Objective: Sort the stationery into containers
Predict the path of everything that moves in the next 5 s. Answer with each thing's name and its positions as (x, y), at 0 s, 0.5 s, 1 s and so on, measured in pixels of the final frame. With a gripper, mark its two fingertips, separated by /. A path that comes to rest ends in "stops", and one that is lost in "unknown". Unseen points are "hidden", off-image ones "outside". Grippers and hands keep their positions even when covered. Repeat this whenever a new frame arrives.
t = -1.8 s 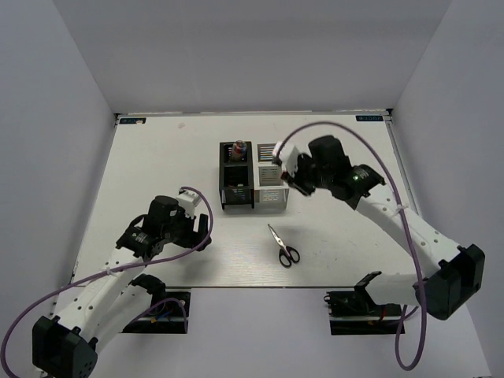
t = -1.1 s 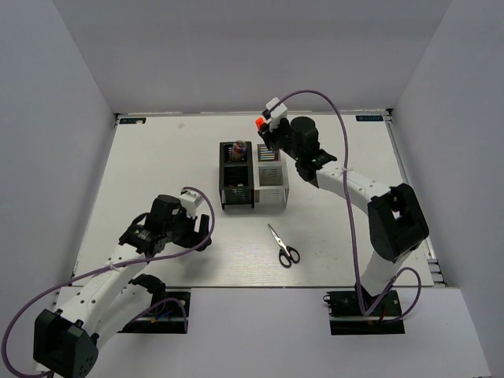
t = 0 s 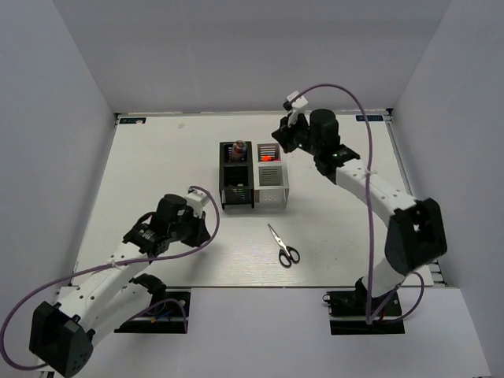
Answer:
black-handled scissors: (283, 246) (283, 246) (283, 246) (284, 246) (283, 249) (281, 255) (277, 241) (272, 193) (275, 149) (286, 153) (261, 141)
robot's left gripper: (210, 237)/(210, 237) (268, 229)/(268, 229) (263, 242)/(272, 244) (275, 256)/(285, 255) (278, 259)/(286, 258) (274, 269)/(274, 269) (277, 253)/(277, 253) (247, 188)/(247, 188) (259, 142)/(259, 142) (273, 142)/(273, 142) (251, 126)/(251, 126)
robot's right gripper: (272, 134)/(272, 134) (322, 217)/(322, 217) (333, 215)/(335, 214) (337, 214)/(340, 213) (340, 212)/(343, 211) (343, 210)/(345, 209) stops

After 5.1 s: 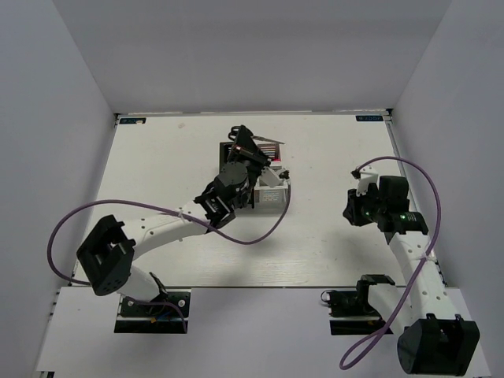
black-handled scissors: (254, 138) (282, 108) (264, 160) (277, 164) (279, 159) (276, 161) (275, 157) (277, 160) (279, 162) stops
robot's left gripper: (244, 127)/(244, 127) (250, 105)/(250, 105) (244, 170)/(244, 170) (265, 174)/(265, 174) (269, 169)/(269, 169) (267, 170)/(267, 170) (266, 165)/(266, 165) (266, 168)/(266, 168) stops

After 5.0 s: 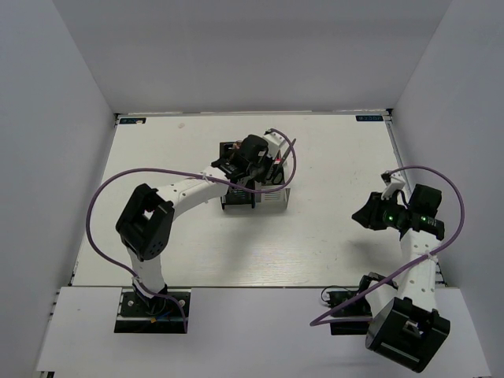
black-handled scissors: (280, 164) (281, 166) (281, 167) (280, 167) (280, 166) (278, 163) (273, 160) (269, 158) (265, 160) (265, 167) (266, 171)
robot's left gripper: (268, 171)/(268, 171) (268, 170)/(270, 172) (269, 172)/(270, 172) (269, 172)/(270, 172) (269, 172)/(269, 172) (269, 167)/(270, 167) (251, 156)/(252, 157) (256, 147)/(256, 148) (257, 142)/(257, 143) (251, 161)/(251, 161) (258, 167)/(257, 167)

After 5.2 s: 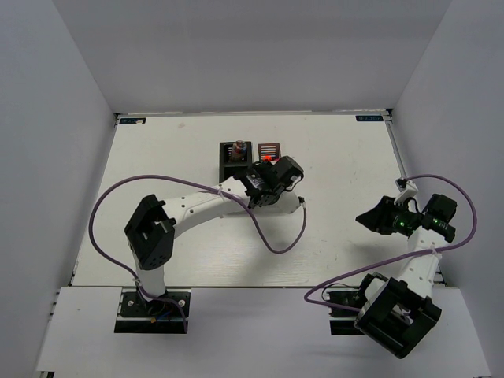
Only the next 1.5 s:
robot's left gripper: (265, 162)/(262, 165) (274, 146)/(266, 160) (171, 171)/(200, 180) (156, 214)/(180, 207)
robot's right gripper: (357, 217)/(361, 218) (355, 217)/(364, 218) (353, 213)/(371, 214) (380, 164)/(408, 162)

